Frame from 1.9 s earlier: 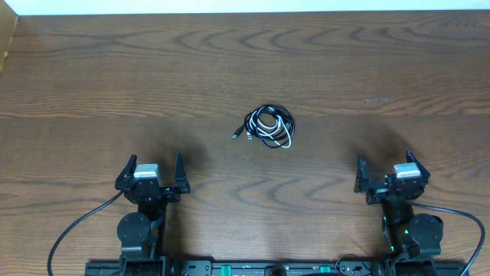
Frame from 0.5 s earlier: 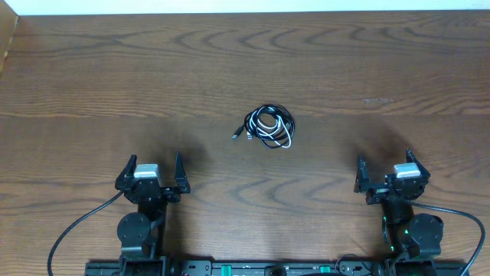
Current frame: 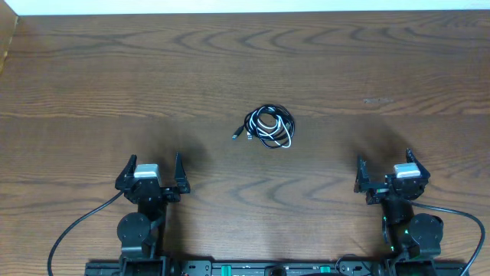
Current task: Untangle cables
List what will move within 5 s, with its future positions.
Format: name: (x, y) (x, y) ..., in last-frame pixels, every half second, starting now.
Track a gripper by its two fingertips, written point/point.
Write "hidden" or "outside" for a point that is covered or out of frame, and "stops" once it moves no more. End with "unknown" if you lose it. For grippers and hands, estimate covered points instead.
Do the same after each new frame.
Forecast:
robot's left gripper: (137, 156)/(178, 155) (137, 156)/(178, 155) (137, 156)/(178, 155) (138, 158)/(178, 155) (137, 145)/(177, 141) (143, 139)/(182, 136) (148, 147)/(187, 144) (146, 124)/(183, 115) (160, 106)/(199, 100) (185, 104)/(223, 104) (201, 103)/(234, 103)
robot's right gripper: (360, 156)/(404, 150) (360, 156)/(404, 150) (361, 156)/(405, 150) (368, 154)/(413, 152) (369, 148)/(413, 149) (361, 124)/(403, 123) (351, 123)/(390, 113) (352, 108)/(389, 105) (347, 105)/(385, 104) (317, 98)/(354, 92) (295, 91)/(328, 87)

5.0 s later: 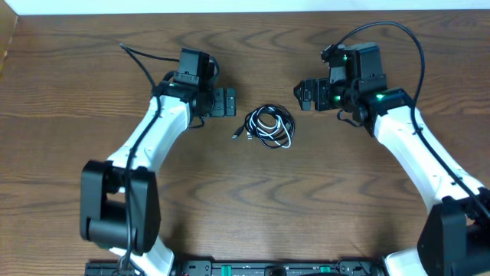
long black cable: (270, 125) (270, 125) (270, 125) (270, 125) (274, 127) (278, 130) (281, 132) (284, 132) (286, 133) (291, 135) (298, 140)
white cable: (270, 128) (270, 128) (270, 128) (270, 128) (273, 129) (275, 130) (278, 131) (281, 133) (281, 131) (286, 131) (293, 136)
short black cable: (265, 125) (265, 125) (265, 125) (265, 125) (269, 125) (273, 124) (275, 124) (274, 125) (271, 122) (276, 119) (284, 123)
robot's left gripper: (201, 103)/(234, 103) (233, 119)/(257, 122) (240, 119)/(263, 124) (241, 113)/(263, 117) (253, 124)/(255, 124) (263, 120)/(265, 120) (264, 120)/(266, 120) (268, 122)/(269, 122) (256, 125)/(258, 124) (263, 118)/(264, 118) (273, 125)/(275, 125)
robot's right gripper: (295, 91)/(328, 87) (295, 95)/(328, 93) (296, 96)/(329, 93) (296, 96)/(329, 93) (297, 97)/(329, 94) (299, 110)/(323, 107) (290, 135)/(305, 130) (304, 137)/(304, 137) (329, 133)/(335, 134) (316, 120)/(332, 120) (297, 105)/(309, 102)

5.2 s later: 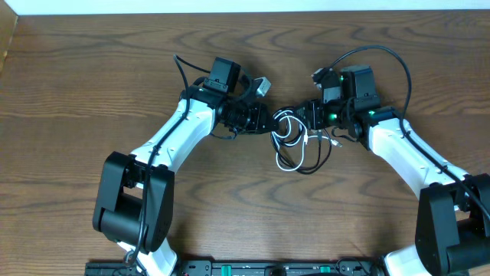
long black cable: (300, 143) (299, 143) (300, 145) (300, 142) (299, 139) (299, 138) (300, 138) (301, 140) (306, 141) (313, 142) (313, 142)
short black cable: (286, 125) (276, 127) (280, 127) (280, 123) (280, 119) (278, 119) (280, 119) (280, 120) (284, 119) (289, 116) (288, 116)
robot's left gripper: (276, 126)/(277, 126) (278, 125)/(279, 125) (282, 127)/(283, 127) (280, 133)/(281, 133) (249, 130)/(264, 134) (244, 125)/(265, 132) (251, 116)/(271, 124) (254, 118)/(273, 126) (263, 124)/(281, 132) (268, 120)/(285, 129) (266, 117)/(283, 126)
robot's right gripper: (294, 111)/(305, 109) (298, 117)/(310, 115) (281, 126)/(296, 120) (287, 111)/(300, 106) (292, 122)/(303, 117) (296, 120)/(308, 117) (297, 116)/(310, 116) (283, 115)/(294, 117) (290, 124)/(291, 124) (298, 127)/(298, 127) (298, 127)/(298, 127)

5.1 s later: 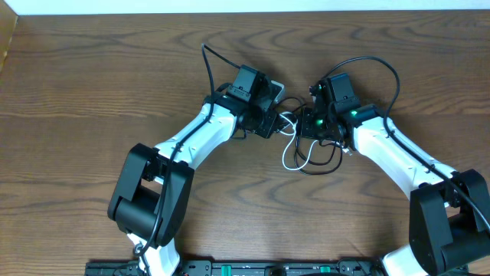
long black cable: (313, 142) (313, 139) (304, 129) (305, 127) (306, 130) (310, 126) (323, 95) (363, 66) (437, 100) (446, 100) (443, 94)
white cable: (302, 143) (288, 131) (281, 123) (287, 123) (275, 129) (226, 127) (208, 122) (220, 117) stops
short black cable: (288, 116) (263, 110) (241, 102) (249, 100) (221, 111) (204, 131) (211, 137) (221, 128) stops
robot's left gripper: (269, 120)/(280, 126) (243, 117)/(244, 118) (215, 102)/(216, 102) (242, 90)/(243, 91) (182, 96)/(183, 96) (143, 100)/(145, 99) (182, 104)/(184, 103) (181, 105)/(182, 105) stops
robot's right gripper: (298, 127)/(298, 127) (328, 130)/(328, 130) (353, 124)/(353, 124) (342, 109)/(342, 109) (383, 121)/(383, 121) (404, 118)/(404, 118) (377, 71)/(377, 71) (482, 8)/(482, 8) outside outside (479, 68)/outside

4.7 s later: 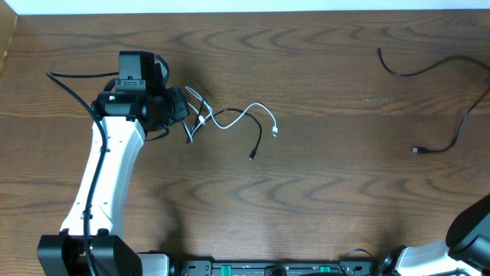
long black cable: (443, 97) (443, 93) (444, 92) (445, 93) (445, 93) (445, 93) (445, 93) (445, 93) (447, 81) (451, 59) (462, 100)
robot's left gripper: (181, 108)/(182, 107) (182, 107)/(183, 107) (188, 106)/(190, 105) (192, 106)/(193, 105) stops
robot's right gripper: outside (464, 76)/(480, 86) outside outside outside outside outside outside outside outside outside

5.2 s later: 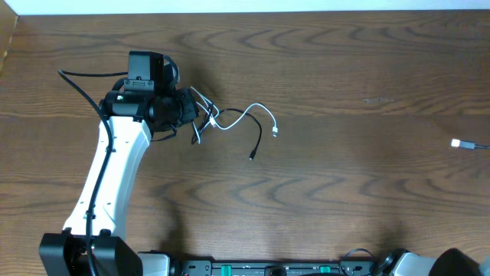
long black cable: (469, 144) (452, 84) (465, 135) (477, 187) (470, 170) (458, 136) (458, 133) (458, 133) (457, 132) (451, 126) (431, 105)
robot's right gripper: outside outside outside outside outside outside (475, 63)/outside outside outside (484, 93)/(484, 93) (487, 116)/outside

